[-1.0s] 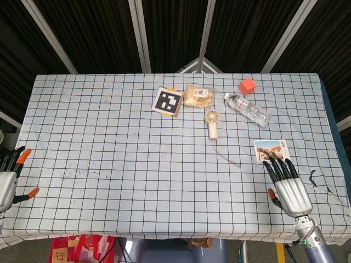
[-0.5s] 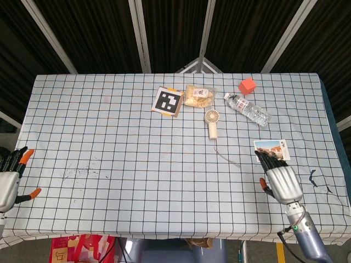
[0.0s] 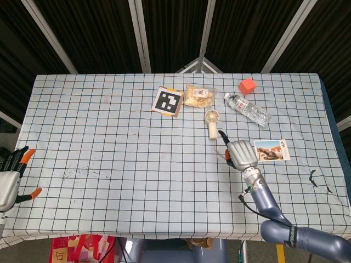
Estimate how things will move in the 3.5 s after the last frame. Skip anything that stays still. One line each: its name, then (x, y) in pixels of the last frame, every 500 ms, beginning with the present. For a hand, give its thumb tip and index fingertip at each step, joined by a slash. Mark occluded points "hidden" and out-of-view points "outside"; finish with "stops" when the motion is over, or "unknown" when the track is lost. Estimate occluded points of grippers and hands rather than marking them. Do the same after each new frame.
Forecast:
right robot hand: (227, 150)/(219, 131) (213, 142)/(208, 125) (216, 140)/(212, 123) (218, 140)/(215, 123) (217, 142)/(215, 124) (218, 144)/(216, 125) (214, 135)/(210, 116) (256, 164)/(251, 138)

